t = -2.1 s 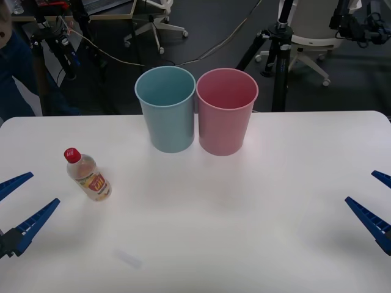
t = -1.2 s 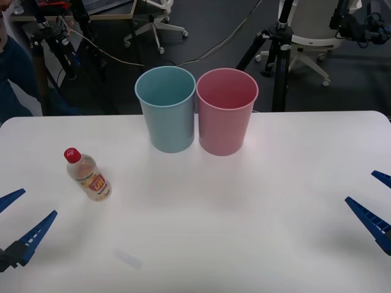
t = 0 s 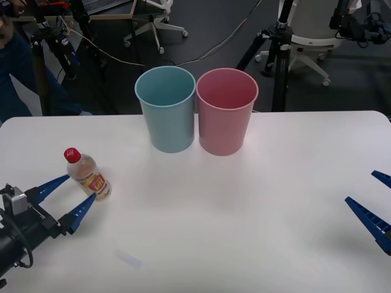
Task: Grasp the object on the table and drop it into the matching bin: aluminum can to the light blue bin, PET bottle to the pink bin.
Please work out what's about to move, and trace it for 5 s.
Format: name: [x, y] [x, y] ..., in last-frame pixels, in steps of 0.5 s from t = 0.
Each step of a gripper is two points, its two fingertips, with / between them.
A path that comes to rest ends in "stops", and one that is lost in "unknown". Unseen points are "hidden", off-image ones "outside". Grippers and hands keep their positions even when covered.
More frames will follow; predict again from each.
clear PET bottle with red cap: [89, 176] [89, 176] [89, 176] [90, 173] [89, 173] [89, 171] [91, 165] [106, 144] [135, 106] [164, 67] [187, 53]
left gripper: [69, 176]/[95, 195] [74, 163]/[102, 179] [79, 158]/[108, 171] [84, 158]/[105, 166] [83, 161]/[100, 168] [86, 158]/[103, 166] [91, 153]/[107, 161] [107, 132]/[124, 141] [136, 93]/[153, 103] [166, 54]/[183, 66] [189, 41]/[205, 51]

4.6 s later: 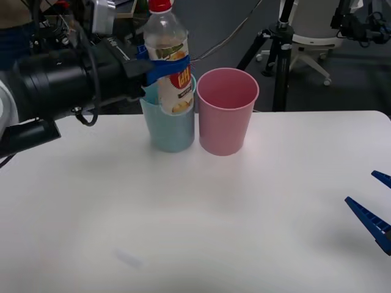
clear PET bottle with red cap: [170, 60] [191, 51] [212, 42] [229, 39] [233, 58] [237, 78] [227, 97] [231, 107] [228, 119] stops
left gripper: [172, 46]/[189, 58] [194, 39]/[209, 49] [215, 32]/[230, 40] [233, 27]/[248, 33] [233, 26]/[256, 33] [234, 25]/[264, 33] [234, 23]/[273, 33] [234, 23]/[275, 33] [232, 22]/[272, 34] [206, 28]/[237, 47] [168, 37]/[190, 61]

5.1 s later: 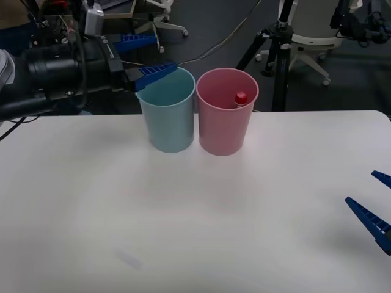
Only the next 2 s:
left gripper: [156, 39]/[177, 65] [110, 60]/[130, 86] [76, 90]/[99, 116] [57, 123]/[86, 149] [37, 153]/[68, 177]

